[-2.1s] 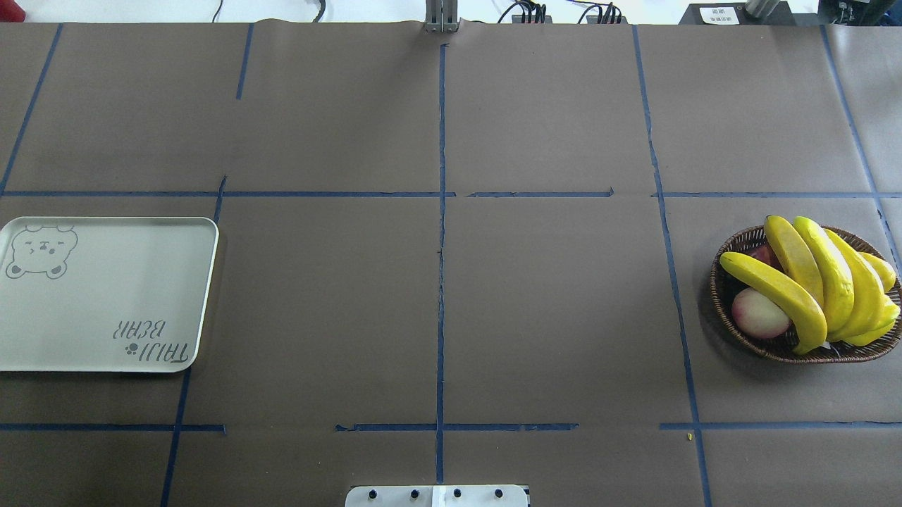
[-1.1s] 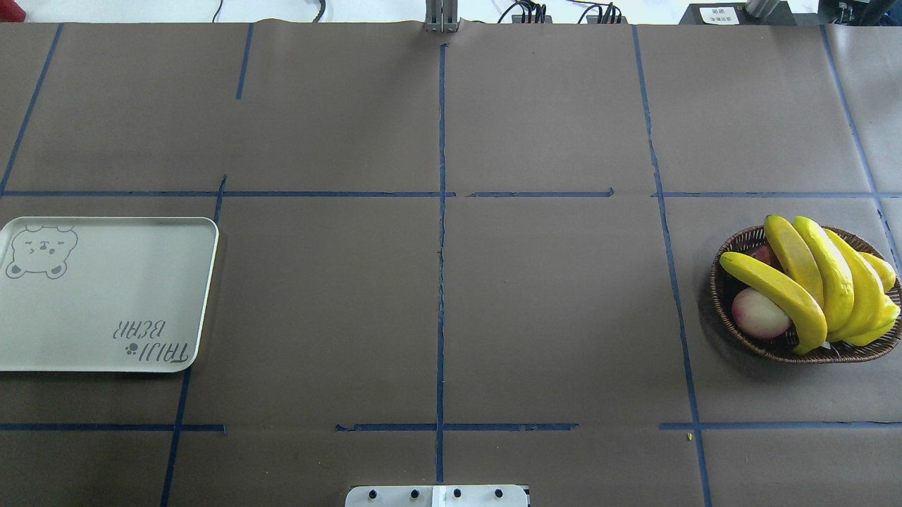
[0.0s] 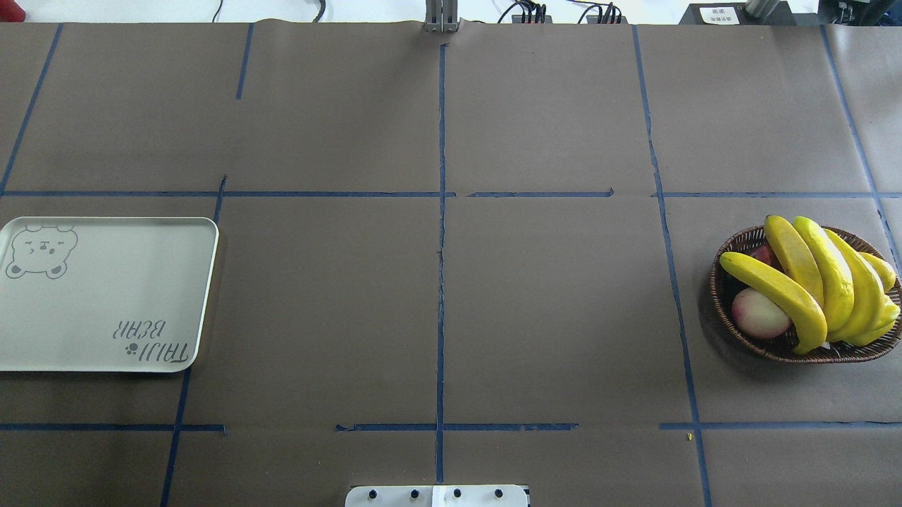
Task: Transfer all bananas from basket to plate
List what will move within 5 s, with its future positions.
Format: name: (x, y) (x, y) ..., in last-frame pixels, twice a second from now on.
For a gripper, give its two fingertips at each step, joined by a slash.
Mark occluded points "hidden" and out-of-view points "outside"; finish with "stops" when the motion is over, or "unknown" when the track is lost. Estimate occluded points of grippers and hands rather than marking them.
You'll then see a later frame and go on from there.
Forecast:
yellow banana: (782, 294) (782, 294) (782, 294) (782, 294) (782, 294) (782, 294) (782, 294) (784, 292) (791, 286) (817, 255) (736, 224)
robot's right gripper: outside (885, 183)/outside (806, 214)/(856, 200) (784, 279)/(828, 258) (779, 306)/(813, 285) (782, 311)/(815, 289) (784, 314)/(816, 293) (787, 313)/(814, 296) (796, 306)/(812, 296) (829, 273)/(845, 267) (722, 228)/(740, 228)

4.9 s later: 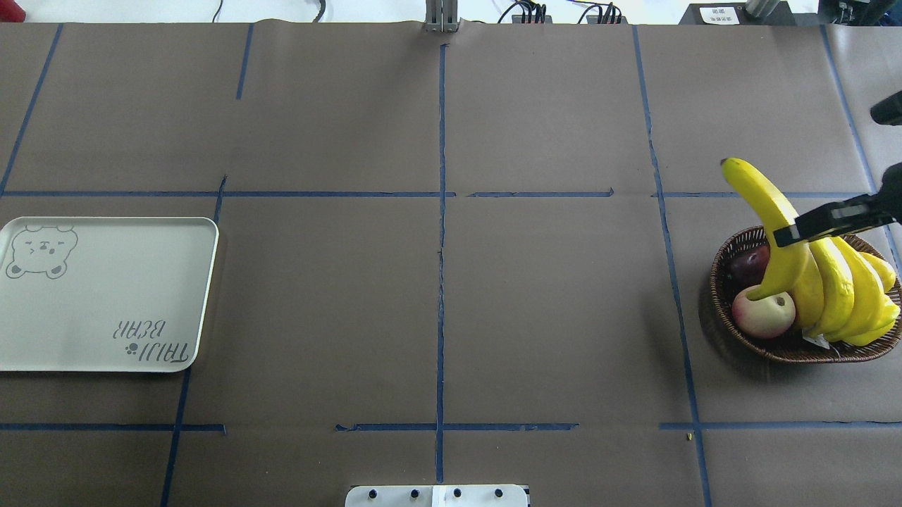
yellow banana: (774, 225) (617, 220) (514, 229) (452, 253) (435, 265) (430, 272) (430, 274) (418, 265) (320, 241) (164, 241) (30, 275)
robot's left gripper: outside (14, 164)/(62, 153) (193, 171)/(231, 143) (323, 180)/(361, 139) (384, 224)/(426, 185) (416, 259)/(459, 224) (433, 254)/(452, 240) (429, 248)/(445, 237) (346, 206)/(359, 195) (145, 224)/(160, 218) (29, 258)/(46, 254)
robot's right gripper: (760, 235)/(777, 234) (608, 229)/(627, 232) (512, 241)/(531, 247) (444, 271)/(463, 277) (426, 283)/(446, 288) (420, 286)/(440, 291) (419, 288)/(439, 293) (408, 284)/(459, 296) (435, 276)/(489, 291) (500, 251)/(558, 265) (524, 256)/(585, 262)

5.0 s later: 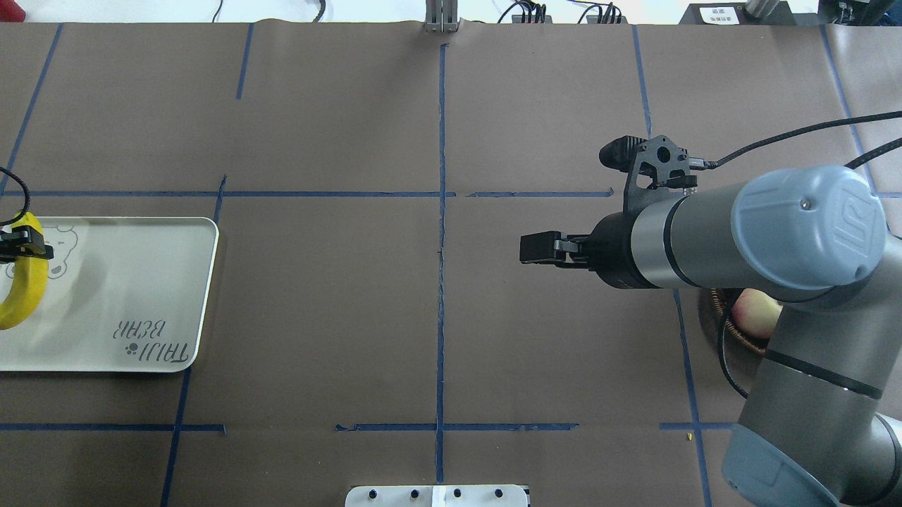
robot's left gripper: (28, 258)/(46, 254) (24, 262)/(42, 258) (0, 264)/(49, 256) outside/(41, 229) (11, 224)/(61, 210) (28, 217)/(77, 203) (47, 217)/(96, 200) stops
robot's right gripper: (524, 256)/(586, 262) (526, 254)/(587, 261) (530, 250)/(591, 257) (596, 223)/(658, 228) (776, 223)/(836, 214) (899, 265)/outside (901, 286)/outside (888, 288)/outside (863, 287)/outside (855, 298)/outside (864, 310)/outside

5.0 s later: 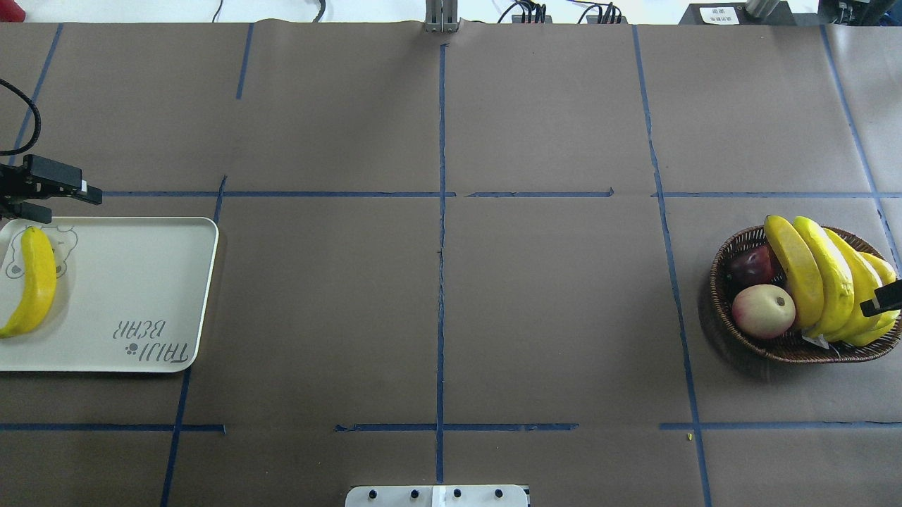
yellow banana: (860, 284) (860, 284) (860, 282) (875, 241) (889, 199) (866, 164) (736, 152) (609, 141) (550, 183) (492, 225) (448, 256)
robot's left gripper: (49, 217)/(97, 200) (48, 217)/(97, 200) (48, 217)/(96, 200) (48, 218)/(96, 201) (48, 217)/(97, 200) (49, 218)/(97, 201) (82, 197)/(128, 173) (188, 187)/(230, 149) (285, 190)/(326, 149) (368, 215)/(412, 179) (418, 239)/(464, 204)
robot's right gripper: (865, 310)/outside (864, 308)/(899, 309) (858, 302)/(893, 304) (862, 301)/(883, 302) (898, 271)/outside outside (775, 155)/(795, 157) (579, 176)/(603, 179) (482, 261)/(506, 259) (445, 283)/(471, 281) (439, 284)/(465, 282)

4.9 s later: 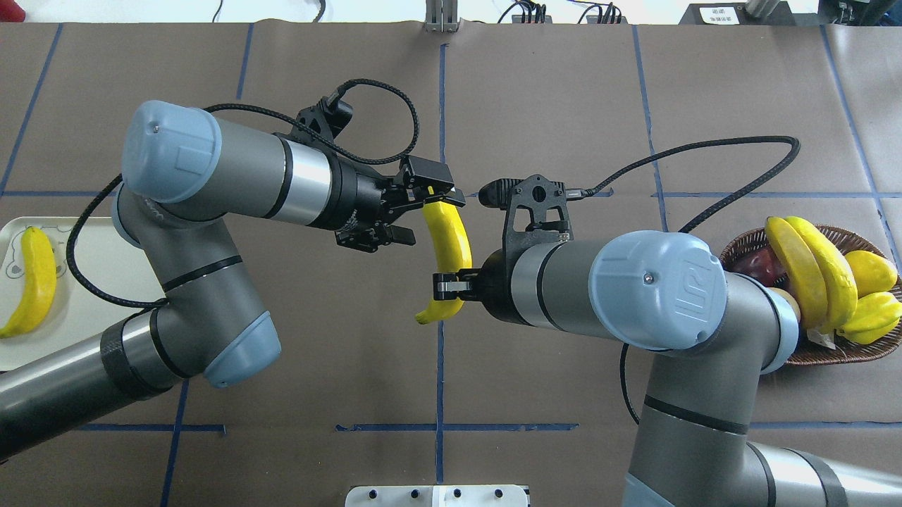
yellow banana: (448, 256) (448, 256) (447, 256) (426, 246) (316, 257) (200, 270) (85, 283) (75, 285) (82, 287) stops
robot's left gripper: (411, 235)/(456, 201) (429, 241)/(469, 211) (443, 235)/(460, 222) (424, 223)/(441, 211) (291, 227)/(308, 218) (145, 254)/(164, 247) (69, 271)/(90, 266) (55, 274)/(96, 264) (71, 263)/(125, 247) (145, 231)/(199, 208) (199, 243)/(253, 219)
robot's right gripper: (440, 283)/(466, 282) (438, 284)/(464, 283) (434, 284)/(467, 282) (425, 280)/(489, 277) (473, 245)/(539, 248) (506, 222)/(572, 229) (510, 217)/(575, 224) (519, 213)/(583, 220) (595, 218)/(656, 218) (741, 234)/(797, 224) (845, 261)/(899, 247)

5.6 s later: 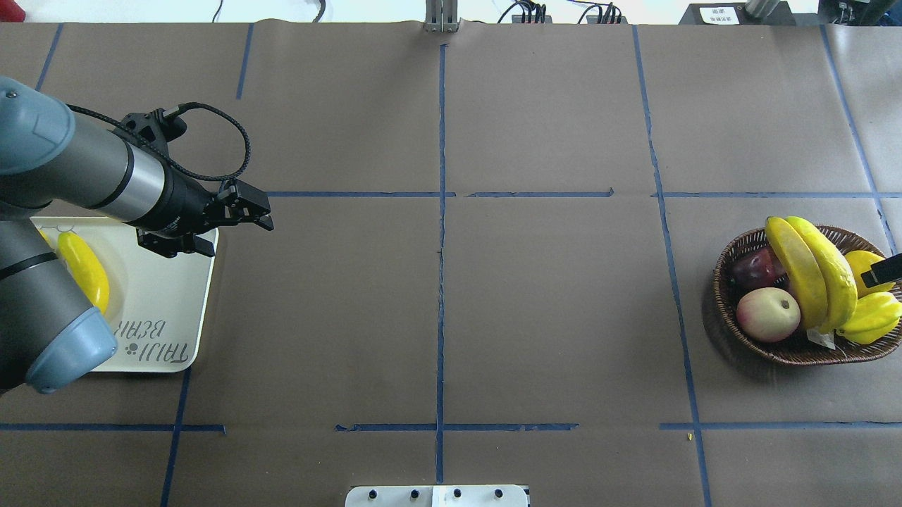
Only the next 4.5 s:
yellow banana: (832, 270) (832, 270) (832, 270) (832, 270) (832, 270) (833, 270) (846, 264) (893, 231) (843, 195) (635, 203)
robot's left gripper: (213, 249)/(267, 226) (212, 246)/(266, 223) (212, 246)/(266, 223) (212, 246)/(266, 222) (212, 246)/(266, 222) (214, 246)/(268, 222) (215, 246)/(268, 222) (215, 245)/(269, 222) (220, 244)/(274, 220) (252, 237)/(303, 207)
robot's right gripper: (866, 279)/outside (853, 276)/(891, 268) (837, 280)/(874, 271) (832, 281)/(869, 272) (824, 283)/(861, 273) (828, 285)/(858, 277) (839, 284)/(858, 279) outside (862, 203)/(882, 201) (631, 201)/(652, 205)

